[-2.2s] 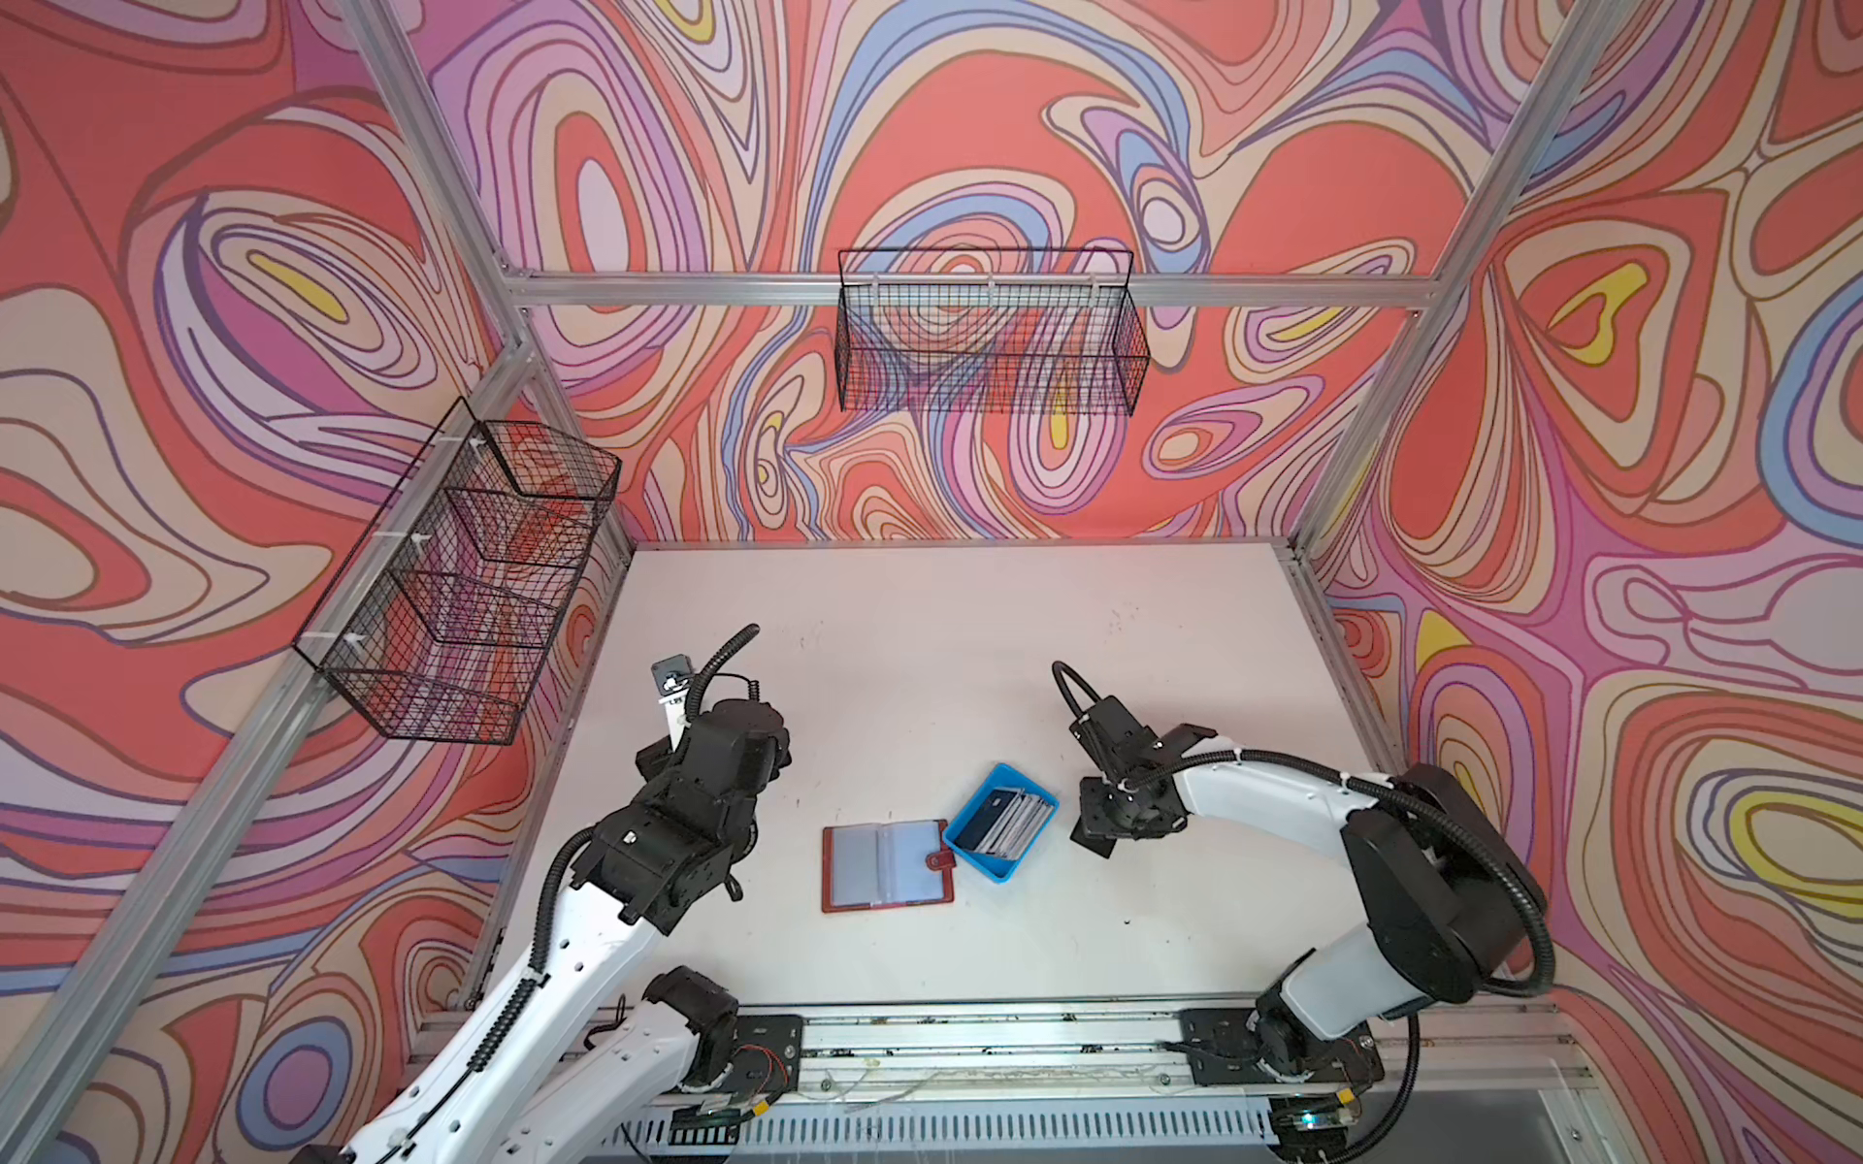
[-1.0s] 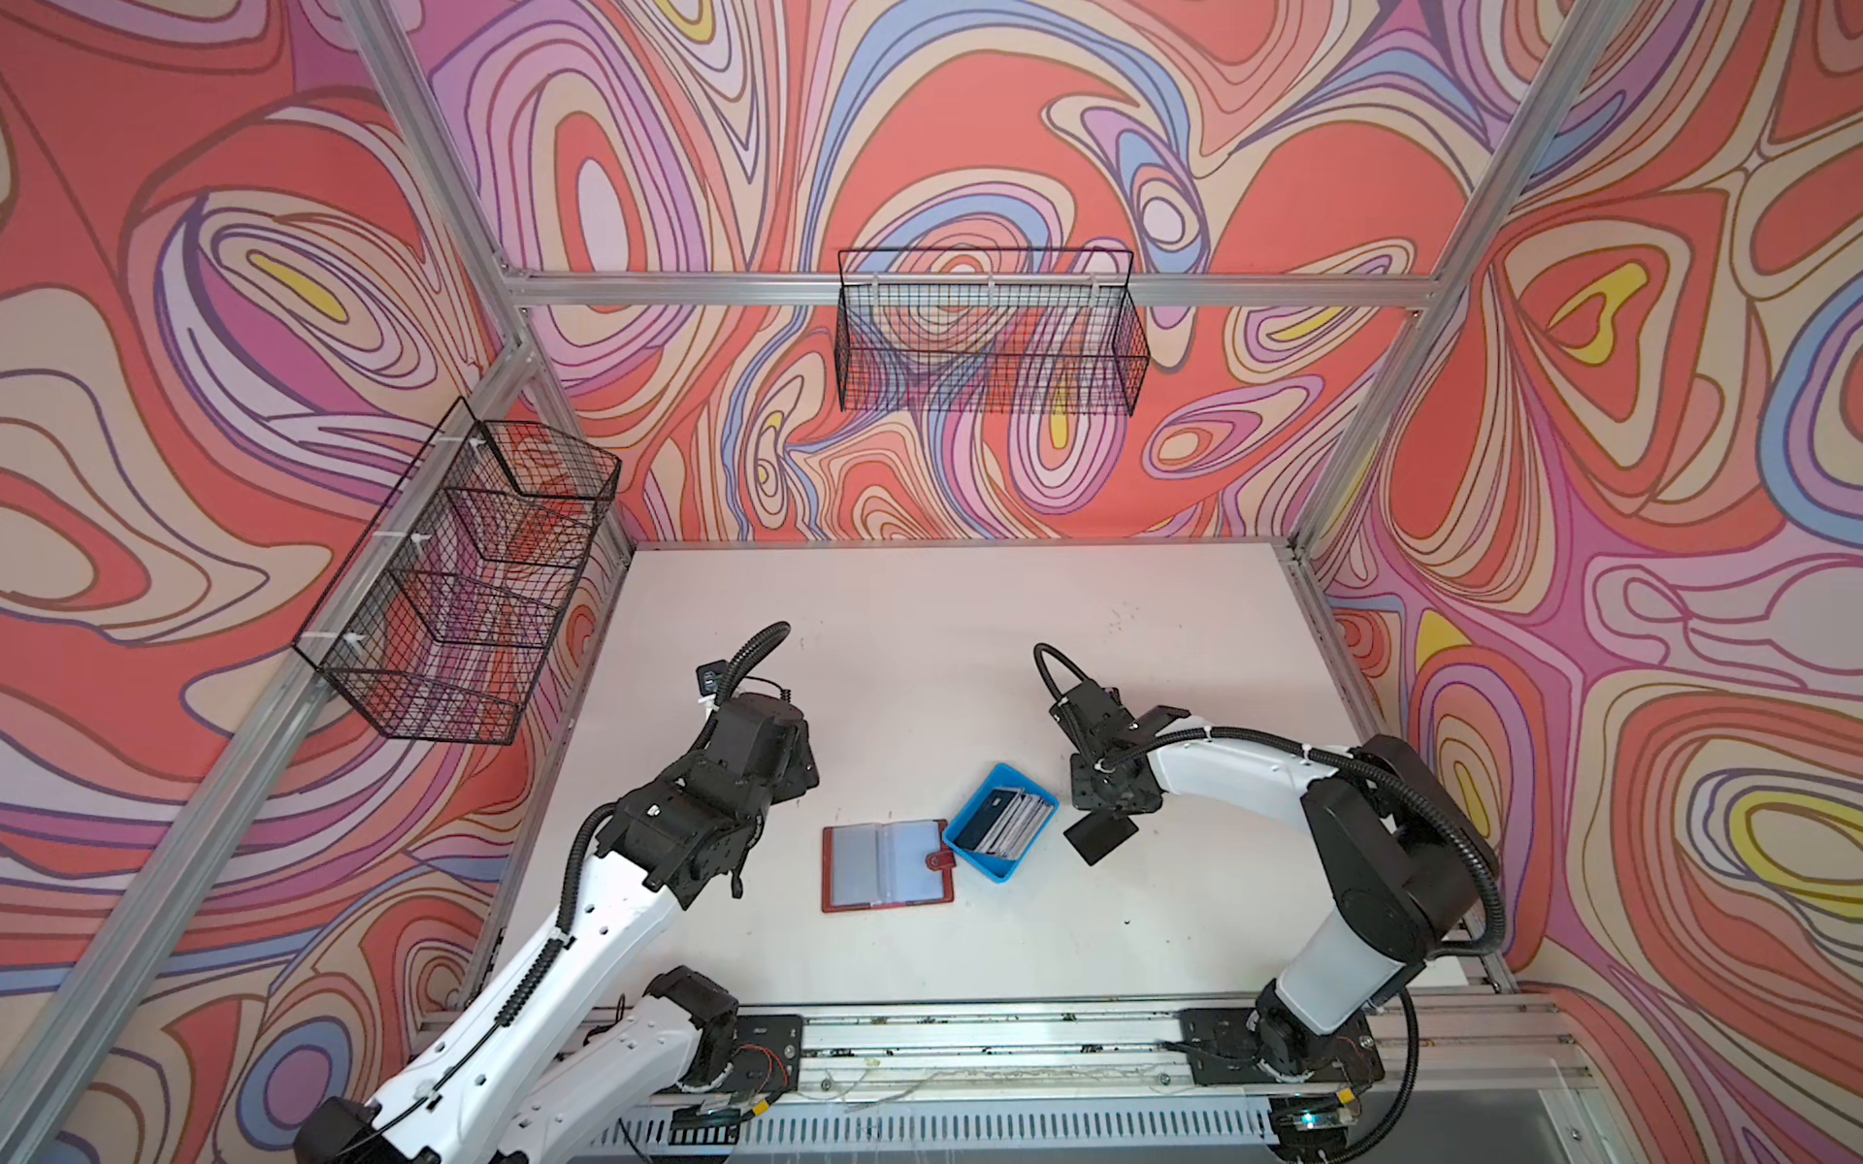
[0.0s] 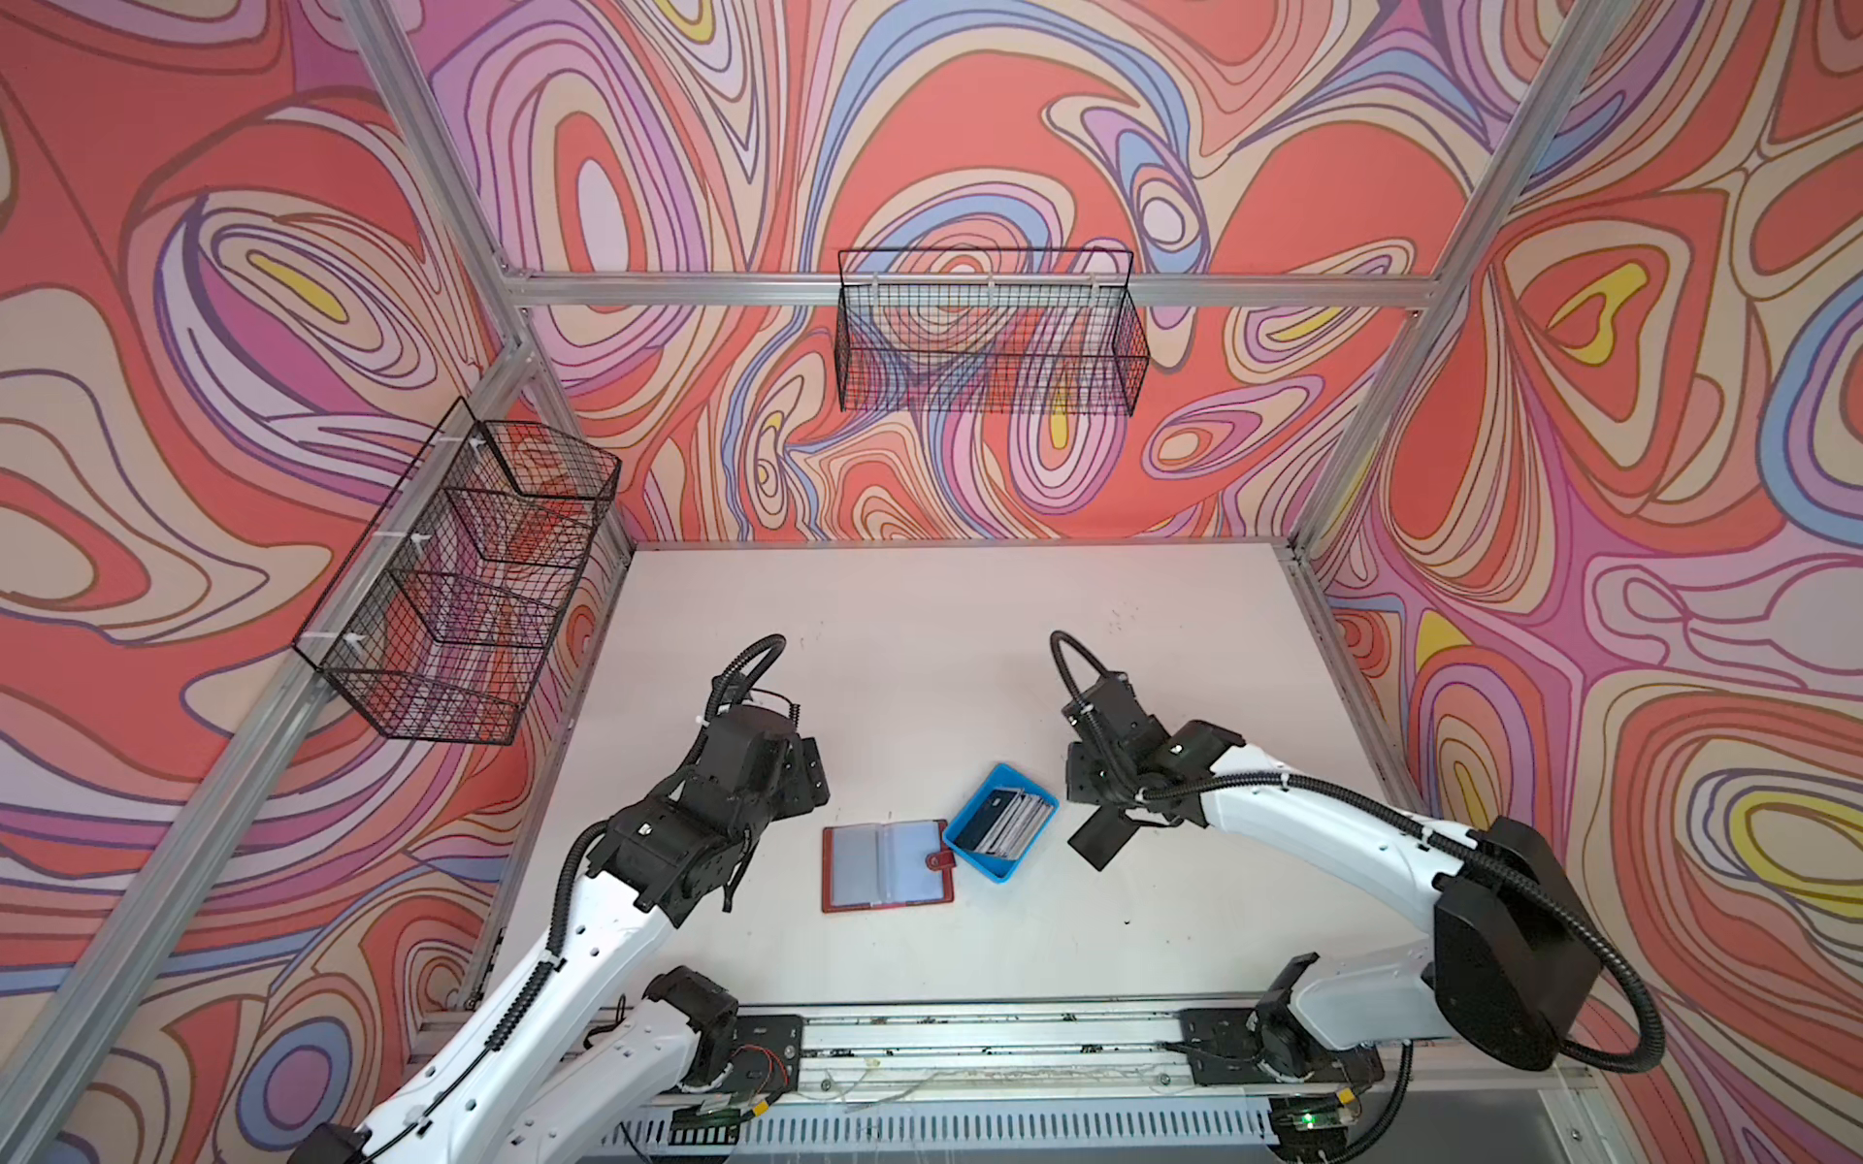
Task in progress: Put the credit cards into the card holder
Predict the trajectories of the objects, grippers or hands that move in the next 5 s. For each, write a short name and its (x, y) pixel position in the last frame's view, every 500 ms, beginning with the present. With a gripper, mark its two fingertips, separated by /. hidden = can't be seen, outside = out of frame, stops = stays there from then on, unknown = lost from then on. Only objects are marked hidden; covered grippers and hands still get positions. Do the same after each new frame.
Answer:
black credit card: (1103, 835) (1103, 835) (1097, 903) (1093, 958) (1099, 962) (1105, 965) (1103, 982) (1102, 989) stops
robot's left gripper: (755, 767)/(815, 752) (907, 800)/(943, 805) (898, 827)/(933, 829) (872, 853)/(907, 853) stops
robot's right gripper: (1071, 774)/(1105, 777) (1086, 796)/(1113, 799) (1051, 853)/(1074, 854) (1056, 918)/(1084, 916) (1083, 918)/(1141, 909) (1093, 972)/(1148, 963) (1099, 1003)/(1139, 993) (1082, 995)/(1135, 979) (1096, 993)/(1136, 983) (1085, 997)/(1133, 984) (1072, 1006)/(1120, 991)

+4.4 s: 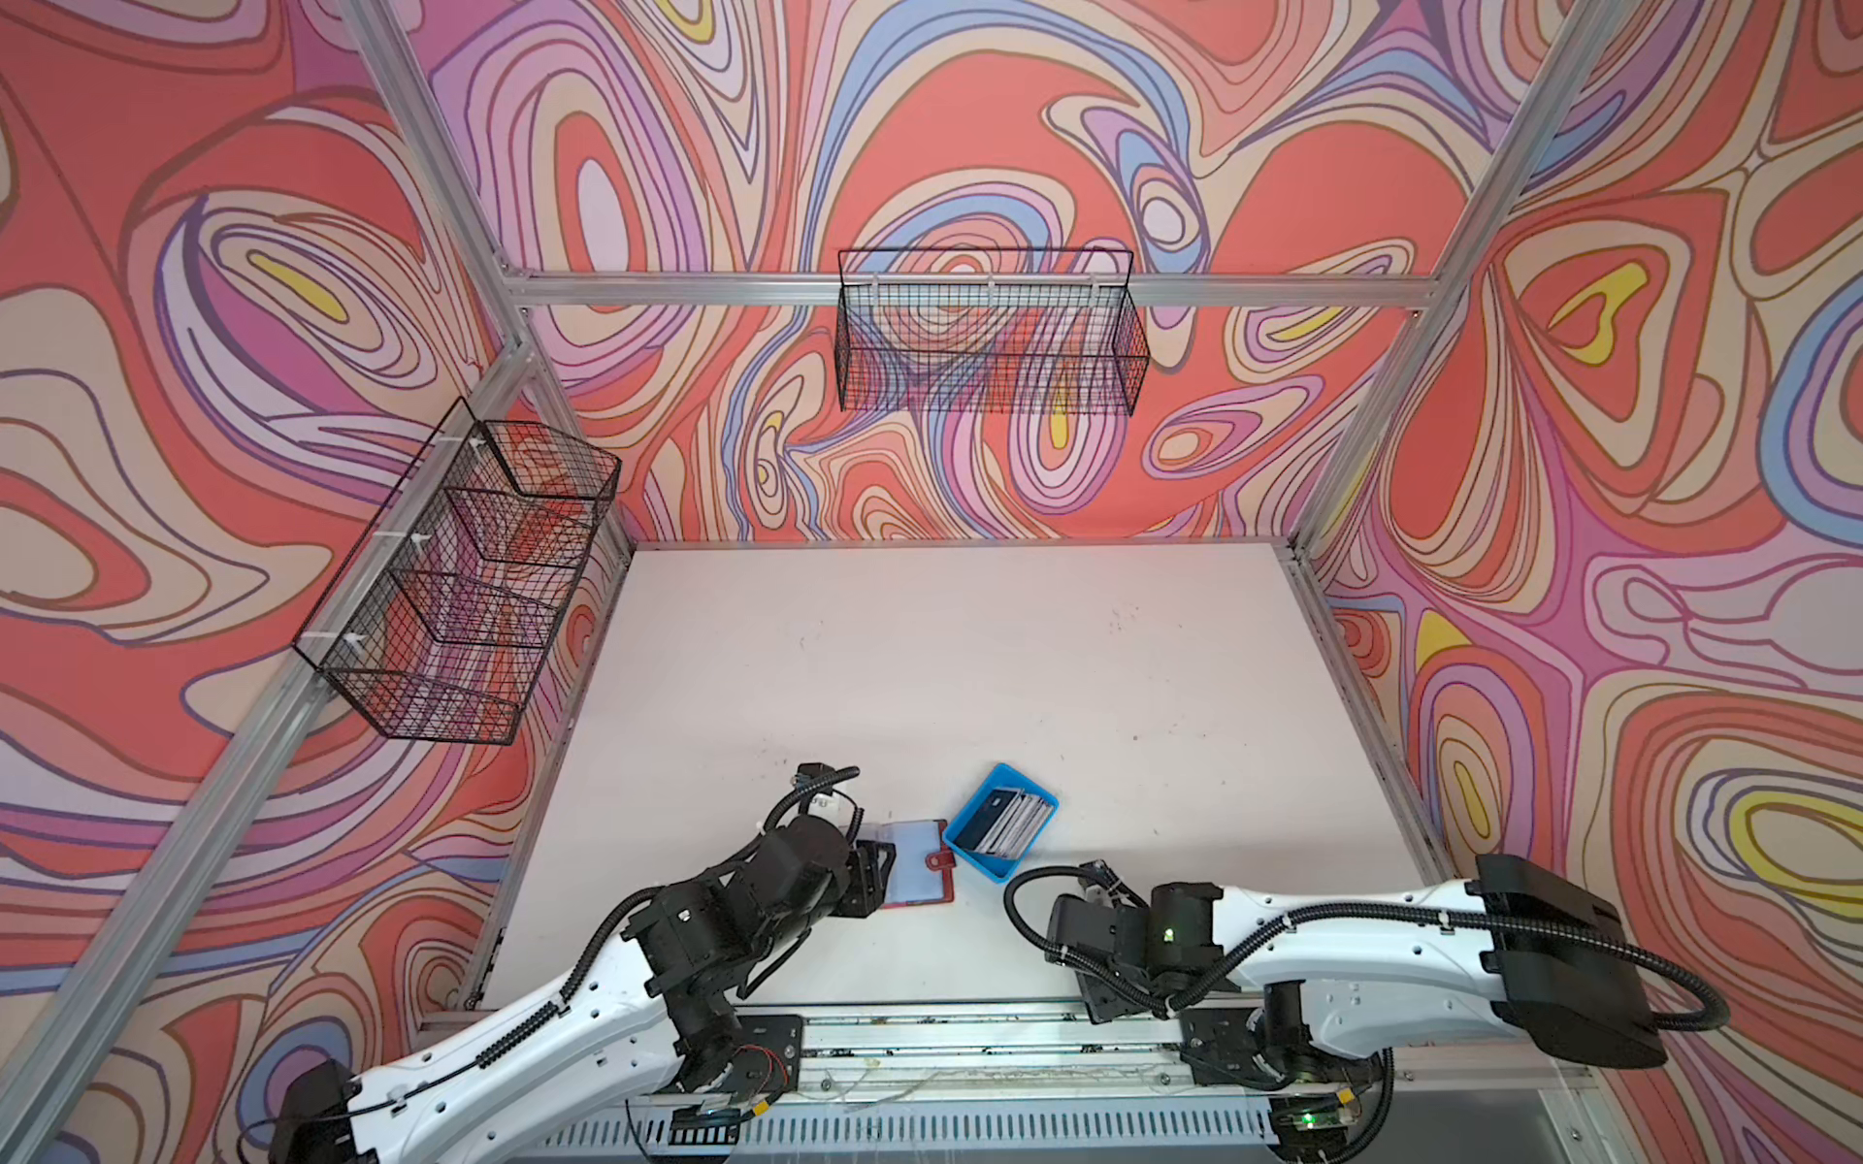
black credit card: (1106, 992) (1095, 997) (1085, 1001) (1080, 1001) (1079, 999) (1074, 995) (1071, 995) (1071, 995) (1066, 998) stops
robot's right gripper: (1088, 995)/(1133, 983) (1073, 1004)/(1125, 988) (1065, 1009)/(1110, 996) (1063, 1010)/(1103, 999) (1062, 998)/(1097, 990) (1046, 995)/(1106, 980) (1054, 995)/(1097, 982) (1054, 989)/(1092, 980) (1048, 999)/(1108, 984) (1039, 1004)/(1083, 989) (1039, 1002)/(1077, 990)

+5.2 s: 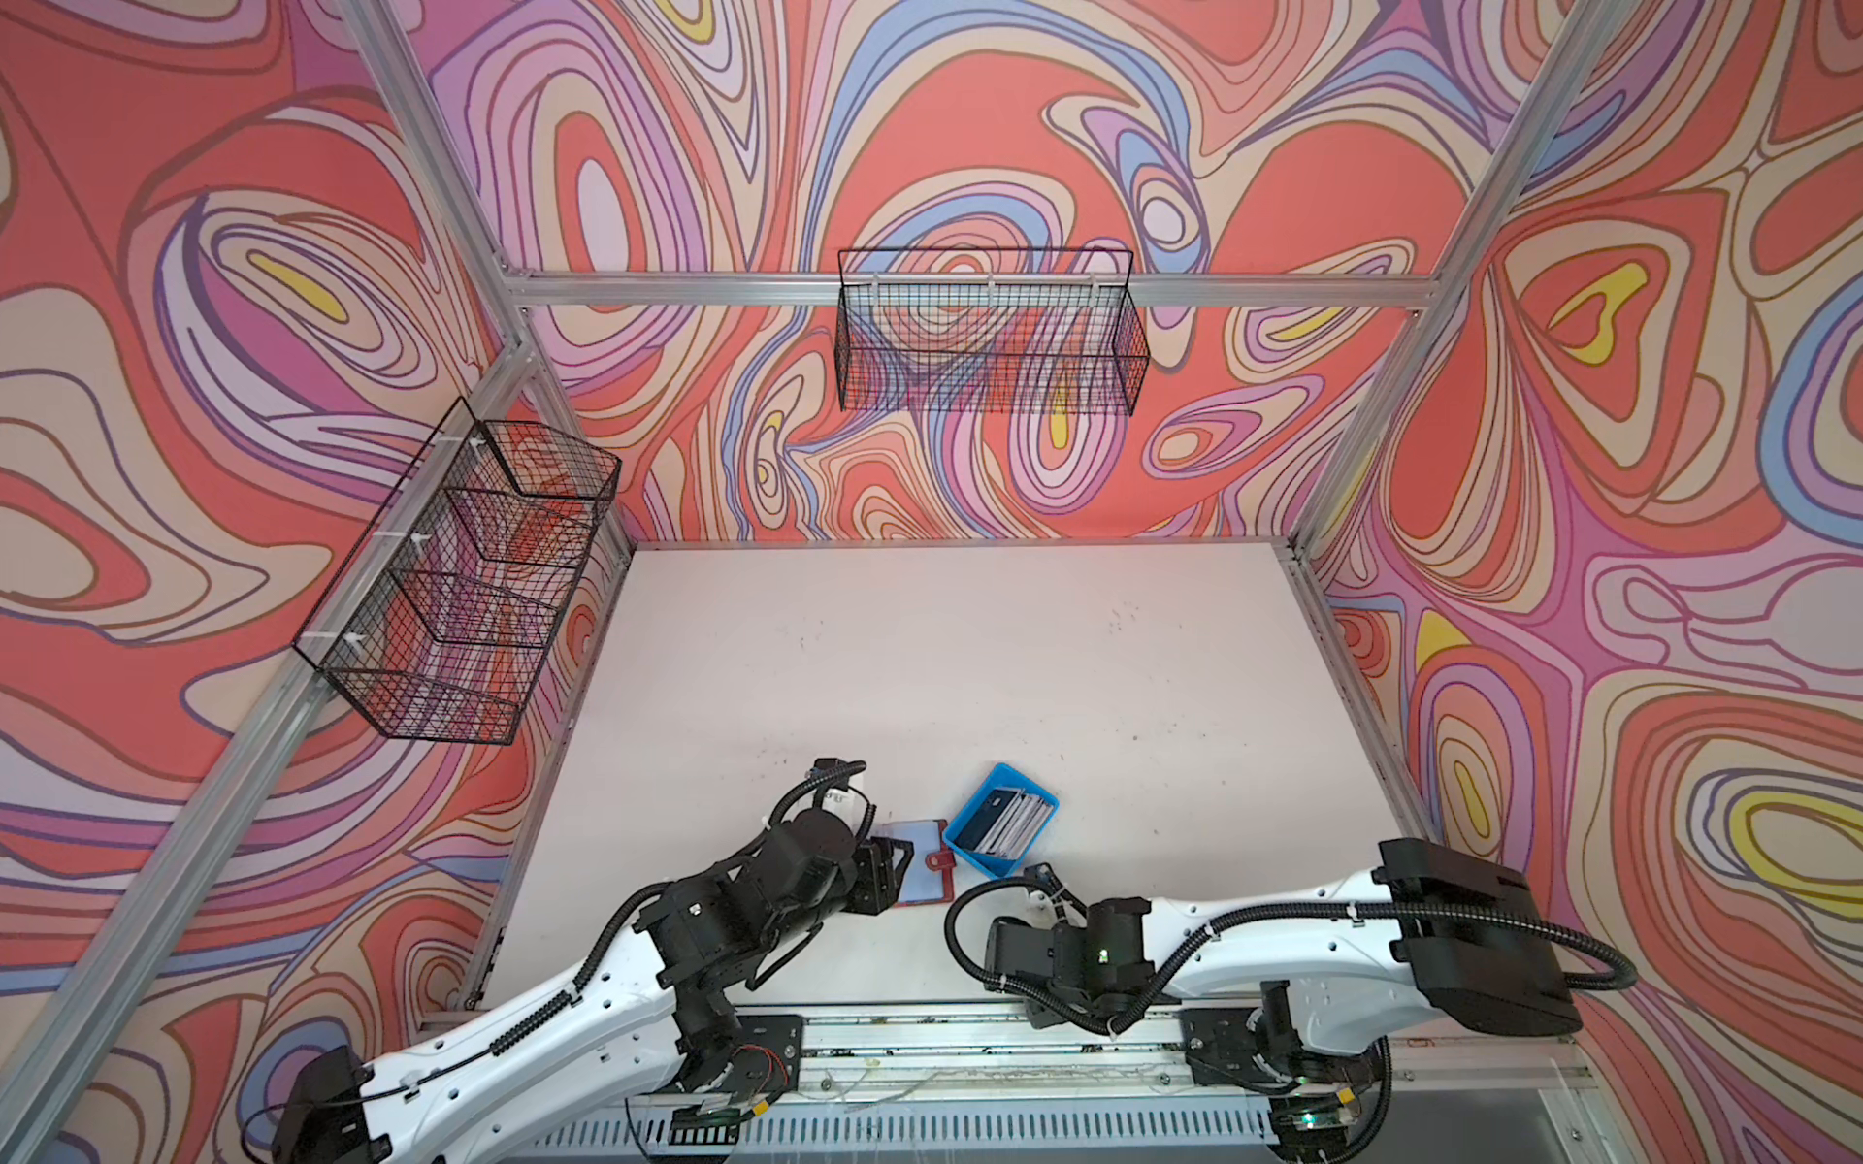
black credit card: (1054, 995) (1049, 985) (1035, 984) (1036, 989) hidden hidden hidden (1025, 974) stops
robot's left gripper: (877, 846)/(912, 848) (901, 866)/(933, 865) (958, 956)/(983, 956) (1009, 964)/(1030, 962) (1005, 996)/(1027, 996) (1011, 993)/(1033, 993) (1018, 993)/(1035, 993) (1015, 987)/(1028, 986) (1003, 981)/(1016, 980) (986, 998)/(1001, 999) (997, 1000)/(1006, 999)

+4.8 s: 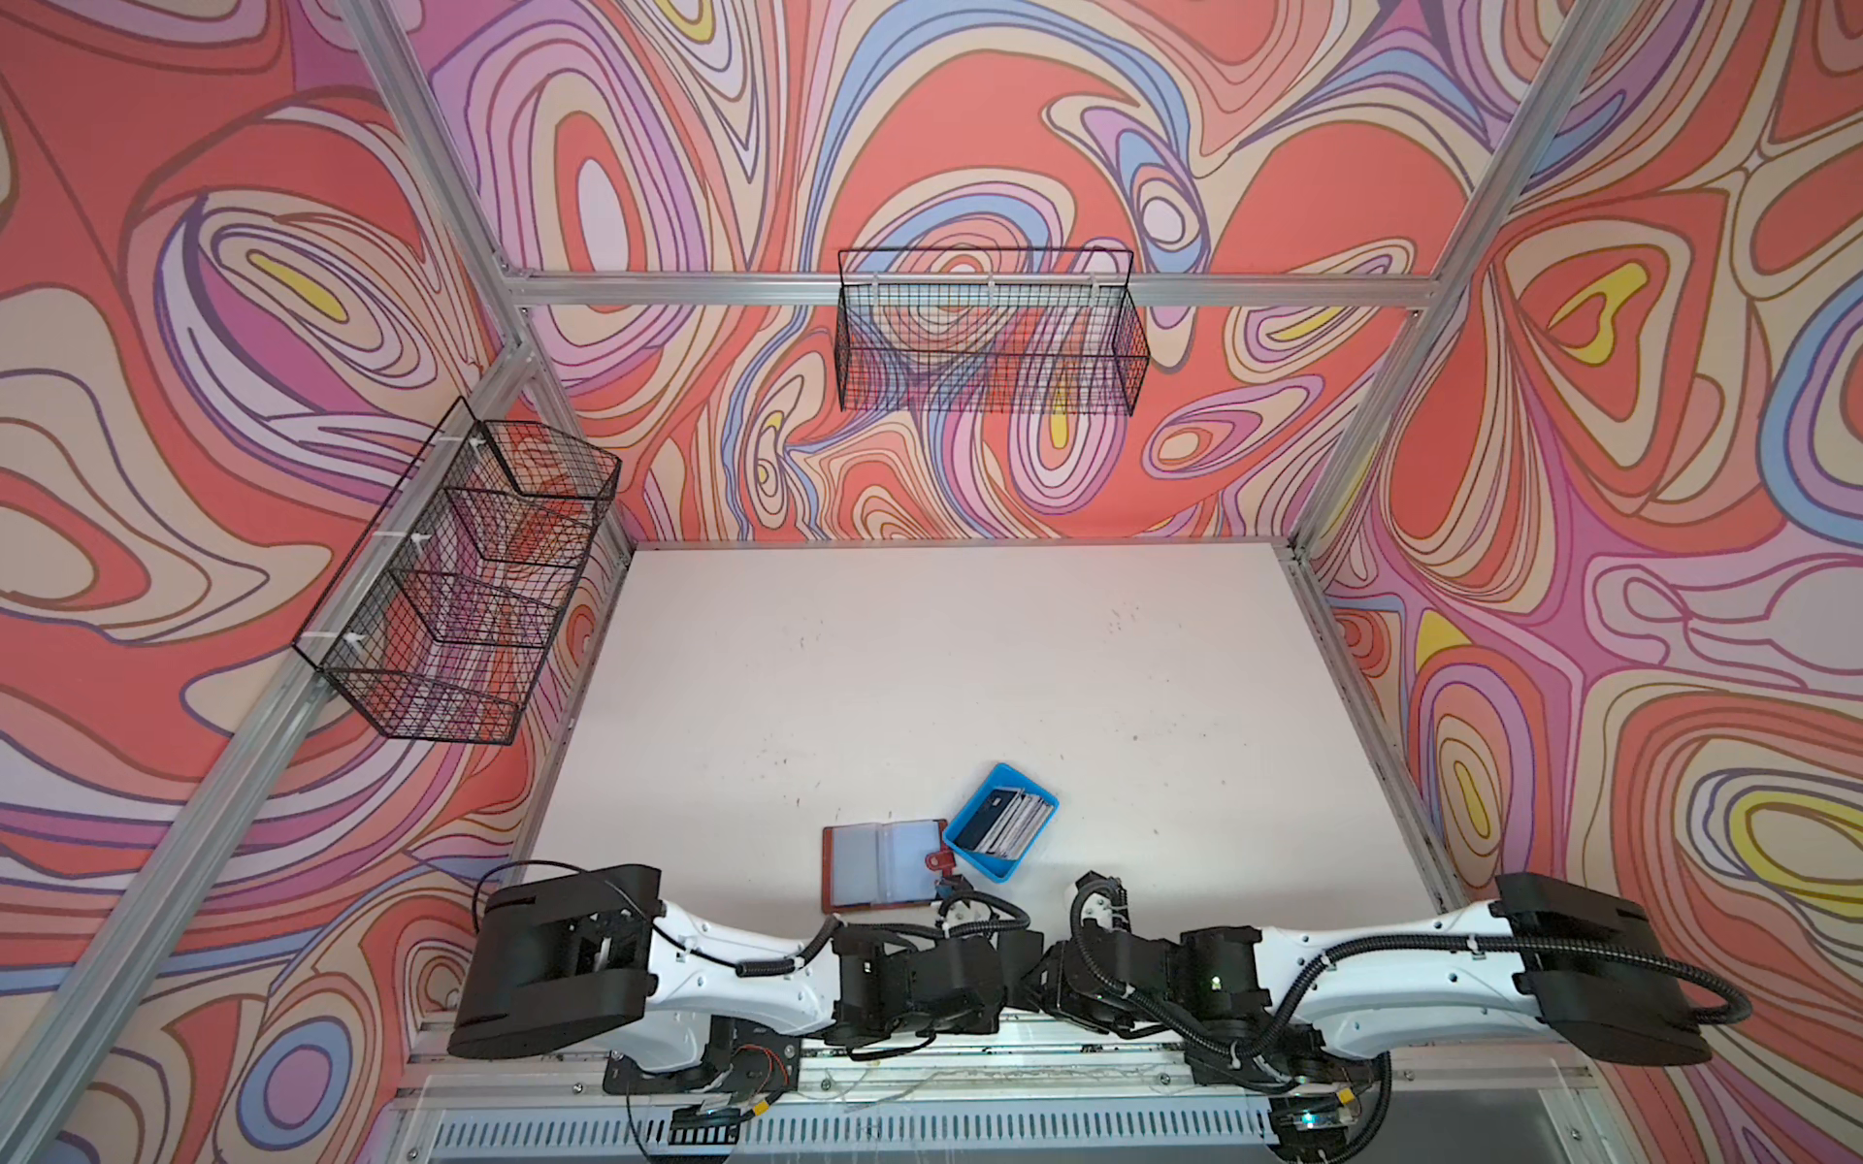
black credit card: (1019, 969) (1009, 963) (999, 952) (993, 937) hidden hidden hidden (1013, 765) (961, 800) (950, 822) (967, 814)
robot's left gripper: (996, 999)/(1007, 1000) (1002, 999)/(1009, 999) (1013, 995)/(1018, 995) (1011, 935)/(1011, 935) (994, 845)/(994, 845) (995, 836)/(995, 836) (978, 826)/(978, 826) (945, 796)/(985, 819) (791, 773)/(828, 764) (798, 830)/(828, 817) (808, 843)/(837, 829)
robot's right gripper: (1021, 986)/(1040, 994) (1029, 978)/(1044, 987) (1014, 975)/(1028, 983) (1034, 929)/(1062, 944) (1029, 803)/(1060, 813) (986, 790)/(1019, 795) (977, 770)/(979, 771) (1004, 760)/(1004, 760) (942, 794)/(942, 794) (949, 794)/(949, 794) (980, 806)/(980, 806)

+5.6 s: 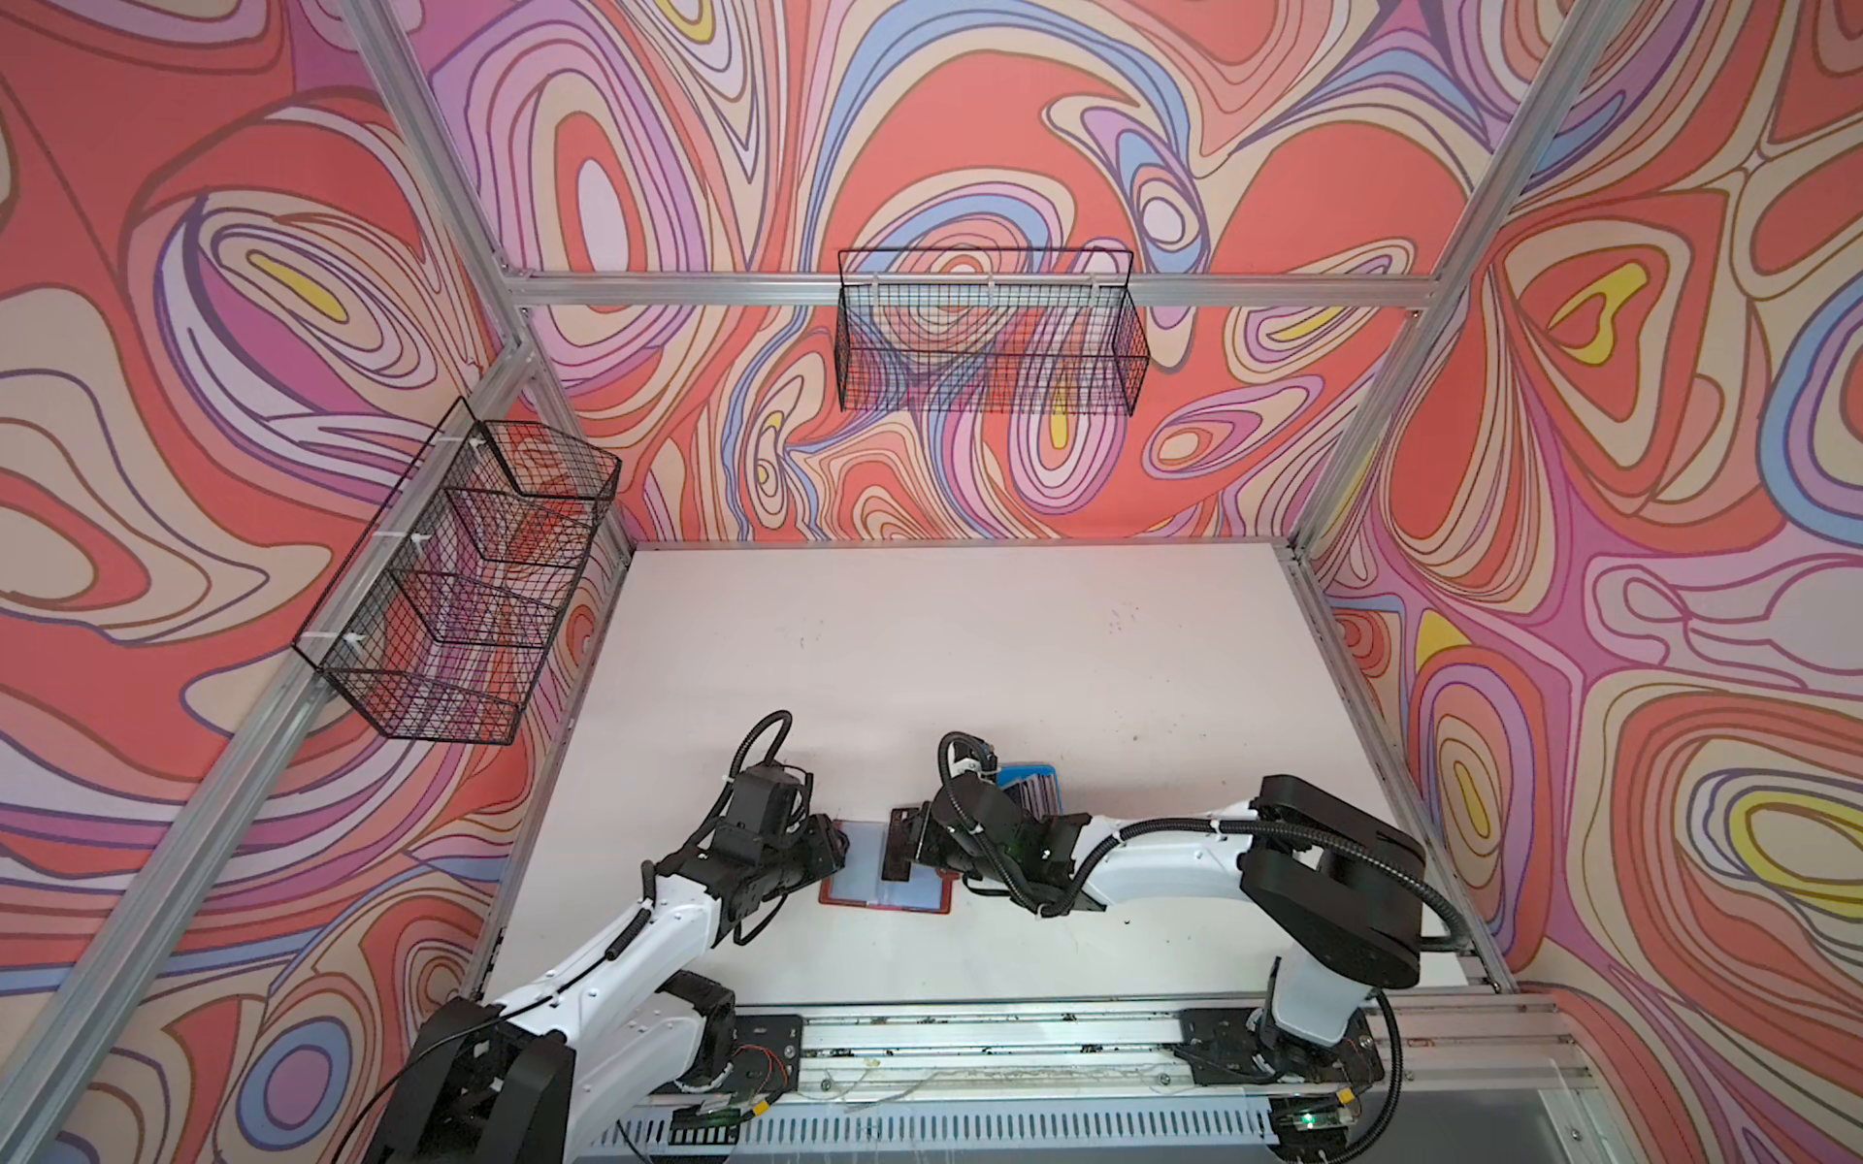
black credit card: (902, 844) (894, 856) (891, 858) (884, 858) (878, 860) (872, 863) (888, 856) (888, 856) (878, 858) stops
robot's left gripper: (821, 854)/(846, 842) (833, 847)/(856, 836) (834, 855)/(856, 845) (836, 860)/(857, 850) (836, 859)/(858, 849) (838, 859)/(859, 849) (842, 862)/(863, 852) (847, 862)/(868, 853) (858, 865)/(878, 857) (840, 888)/(862, 879) (835, 871)/(858, 861)
robot's right gripper: (902, 825)/(902, 825) (897, 838)/(897, 838) (893, 844)/(893, 844) (892, 848)/(892, 848) (879, 844)/(879, 844) (872, 846)/(875, 847) (897, 839)/(927, 843) (899, 851)/(926, 854) (891, 856)/(910, 859) (873, 860)/(894, 861) (925, 844)/(948, 845)

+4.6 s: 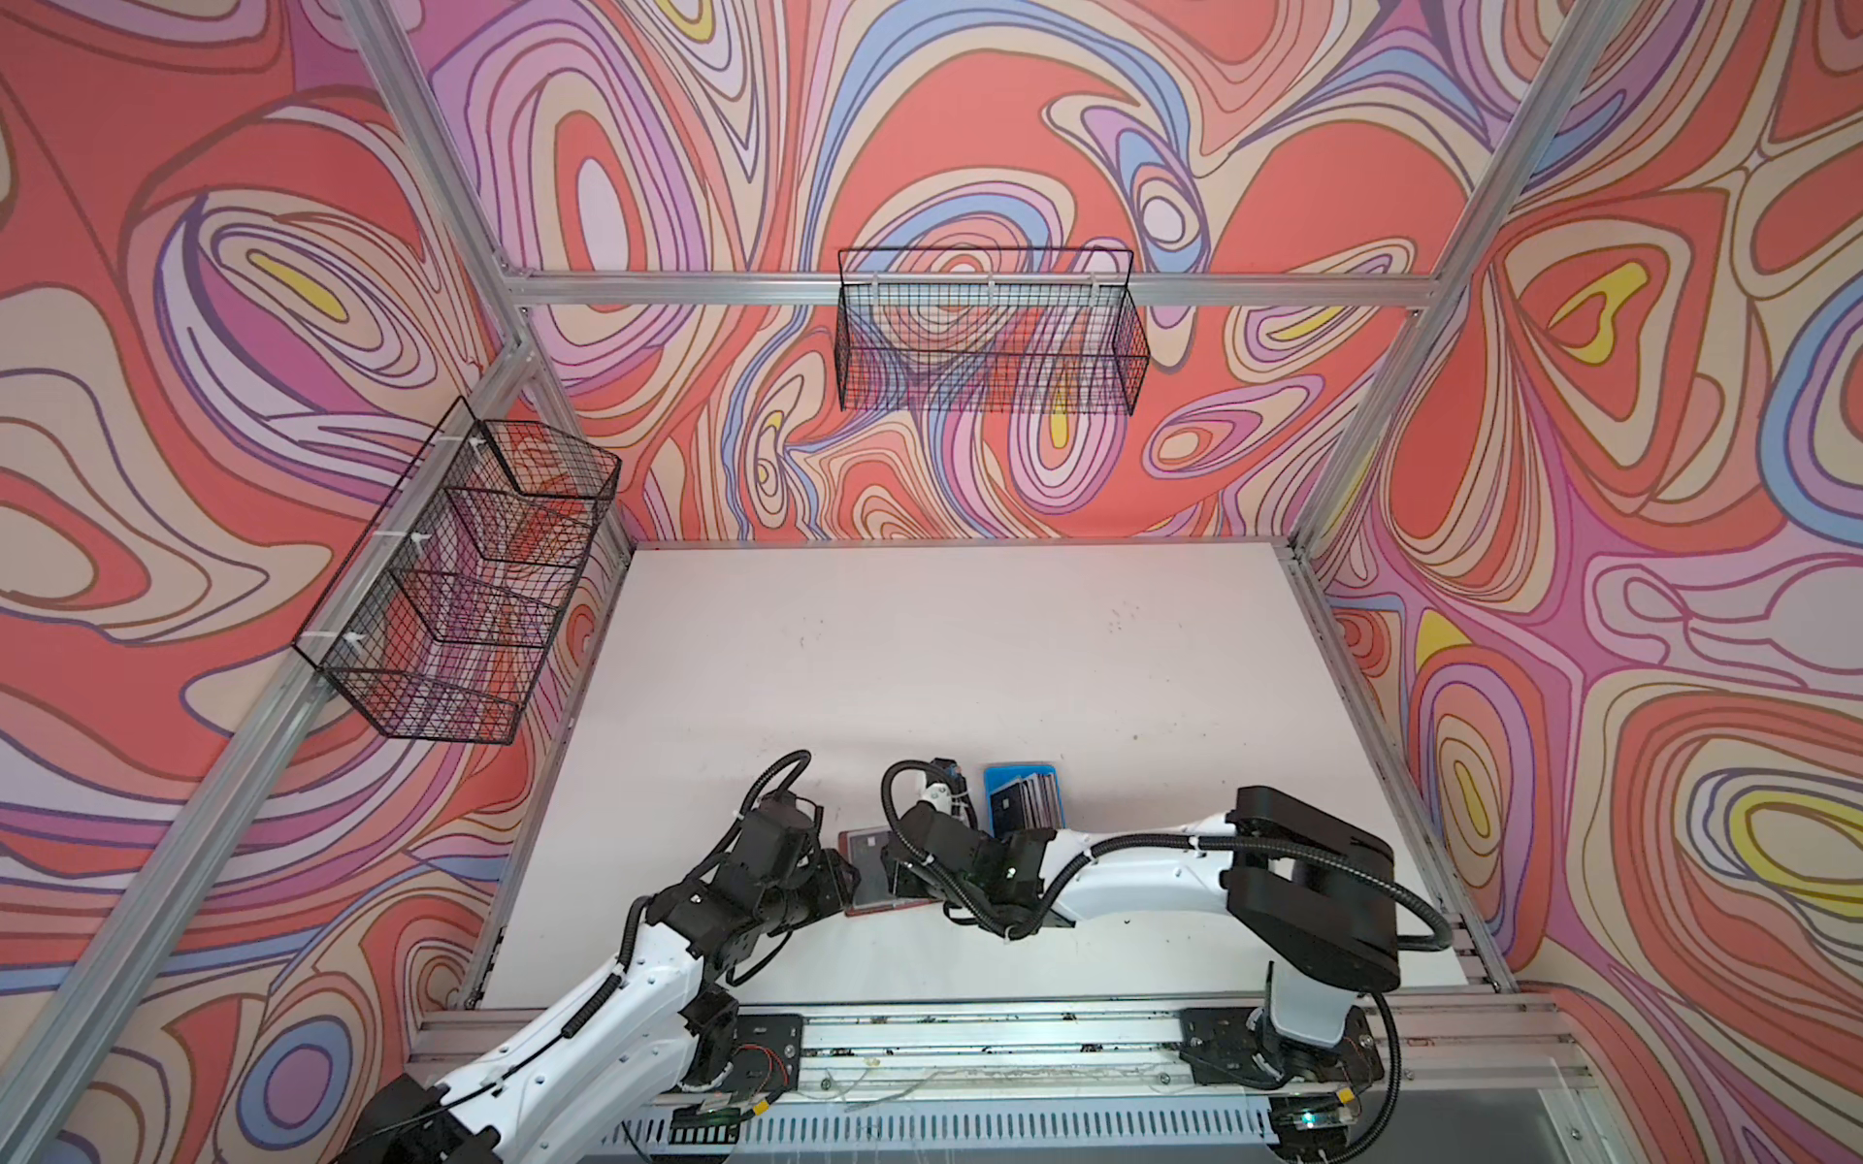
robot's right gripper: (883, 853)/(906, 854) (932, 845)/(956, 846) (901, 875)/(924, 871) (929, 855)/(950, 854) (936, 855)/(955, 854) (945, 855)/(963, 854) (943, 857)/(956, 856) (944, 856)/(957, 856) (939, 856)/(954, 856) (898, 867)/(919, 867) (903, 859)/(917, 860)

